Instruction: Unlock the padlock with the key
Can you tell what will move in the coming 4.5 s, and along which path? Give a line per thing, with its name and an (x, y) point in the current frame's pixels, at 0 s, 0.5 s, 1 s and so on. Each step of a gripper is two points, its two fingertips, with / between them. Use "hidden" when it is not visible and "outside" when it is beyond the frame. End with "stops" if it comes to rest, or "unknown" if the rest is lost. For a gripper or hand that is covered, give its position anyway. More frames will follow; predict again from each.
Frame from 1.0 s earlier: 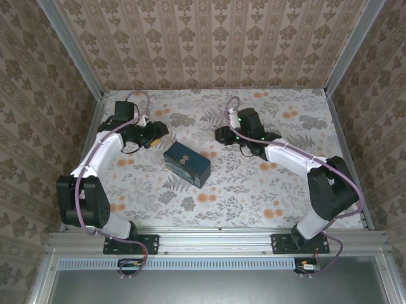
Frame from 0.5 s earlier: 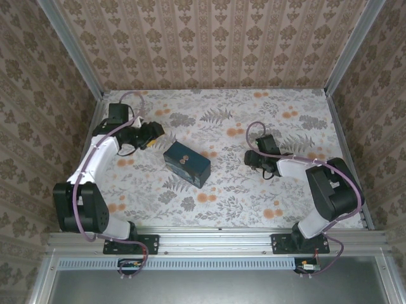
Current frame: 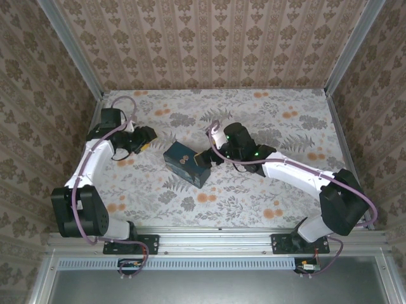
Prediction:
blue painted tin box: (187, 164) (186, 163) (186, 162) (187, 162) (190, 156) (198, 136) (204, 122) stops
robot's left gripper: (150, 144)/(157, 137) (149, 145)/(156, 139) (147, 145)/(154, 138) (147, 144)/(154, 138) (146, 144)/(152, 138) (144, 143)/(150, 136) (138, 140)/(145, 134) (115, 158)/(136, 152) (112, 153)/(133, 148) (124, 144)/(145, 143)
robot's right gripper: (197, 155)/(213, 142) (180, 173)/(194, 156) (183, 167)/(197, 149) (188, 169)/(201, 152) (190, 165)/(201, 156) (203, 133)/(214, 138) (207, 125)/(224, 131) (259, 127)/(281, 126) (270, 146)/(291, 146) (269, 142)/(290, 141)

